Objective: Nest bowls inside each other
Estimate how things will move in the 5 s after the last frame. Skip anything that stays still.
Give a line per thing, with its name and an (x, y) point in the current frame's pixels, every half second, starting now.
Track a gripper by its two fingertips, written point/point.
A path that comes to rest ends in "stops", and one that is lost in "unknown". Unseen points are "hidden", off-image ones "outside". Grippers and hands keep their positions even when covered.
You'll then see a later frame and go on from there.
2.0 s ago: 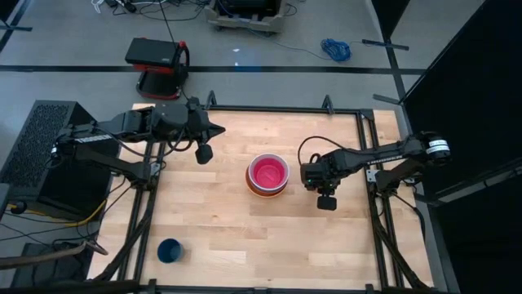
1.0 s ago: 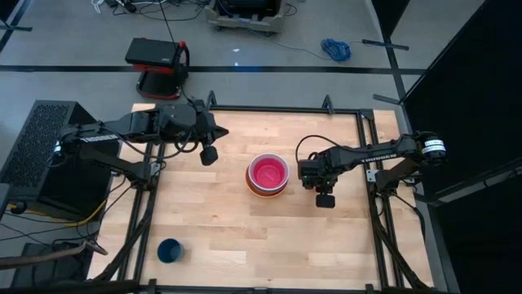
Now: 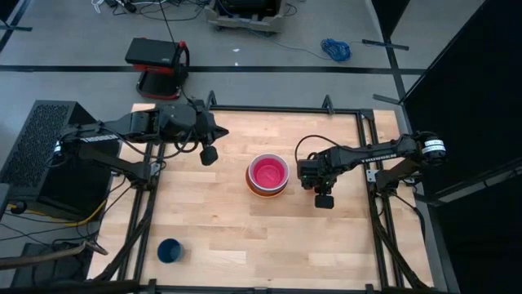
robot's left gripper: (228, 131)/(228, 131) (228, 131)/(228, 131) (228, 131)/(228, 131) (228, 131)/(228, 131) (229, 134)/(229, 135) (192, 177)/(191, 177) (174, 213)/(172, 216) (169, 231)/(163, 243) (175, 230)/(170, 244) (176, 232)/(172, 243) (176, 237)/(171, 250)
robot's right gripper: (319, 193)/(319, 191) (319, 194)/(319, 189) (317, 194)/(317, 187) (321, 194)/(322, 185) (302, 177)/(304, 169) (304, 146)/(306, 140) (307, 140)/(310, 134) (307, 139)/(311, 132) (309, 138)/(313, 131) (311, 137)/(315, 130) (312, 134)/(316, 127)

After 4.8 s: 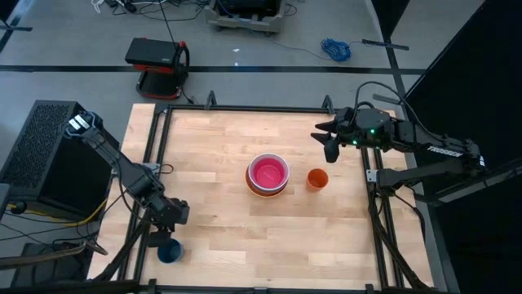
blue cup: (170, 251) (171, 253) (177, 248) (201, 212) (217, 172) (216, 170) (215, 170) (214, 173) (214, 176) stops
robot's left gripper: (176, 234)/(172, 247) (177, 240)/(173, 251) (184, 238)/(184, 238) (202, 201)/(202, 201) (209, 168)/(209, 168) (202, 163)/(202, 163) (207, 164)/(207, 164) (210, 169)/(210, 169) stops

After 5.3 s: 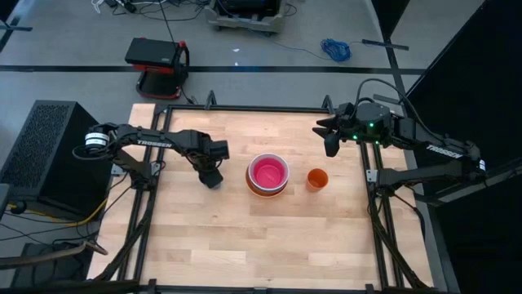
robot's left gripper: (208, 173)/(208, 173) (208, 173)/(208, 174) (208, 172)/(210, 174) (210, 172)/(213, 176) (216, 170)/(219, 174) (213, 169)/(217, 174) (213, 162)/(216, 168) (214, 152)/(218, 157) (213, 132)/(216, 137) (220, 136)/(220, 136) (210, 140)/(210, 140)
robot's right gripper: (313, 129)/(317, 124) (313, 130)/(317, 124) (313, 129)/(317, 124) (313, 129)/(317, 123) (313, 129)/(317, 123) (313, 130)/(317, 123) (313, 130)/(317, 123) (313, 130)/(317, 123) (332, 126)/(335, 120) (353, 124)/(353, 123) (350, 135)/(350, 135)

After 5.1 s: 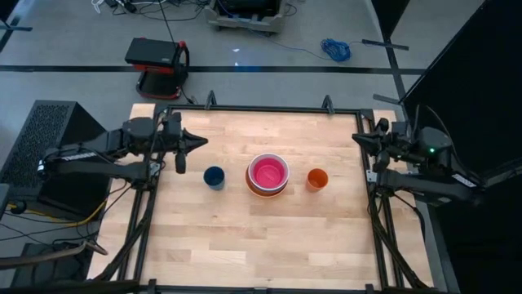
robot's left gripper: (208, 141)/(208, 141) (206, 138)/(206, 138) (206, 136)/(206, 136) (207, 138)/(207, 138) (209, 143)/(209, 143) (208, 150)/(208, 150) (208, 155)/(208, 155) (208, 160)/(208, 160) stops
robot's right gripper: (351, 136)/(351, 136) (362, 141)/(362, 141) (347, 152)/(347, 152) (336, 162)/(336, 162) (333, 172)/(333, 172) (342, 167)/(342, 167) (339, 168)/(339, 168) (338, 168)/(338, 168) (337, 170)/(337, 170) (333, 168)/(333, 168) (329, 168)/(329, 168)

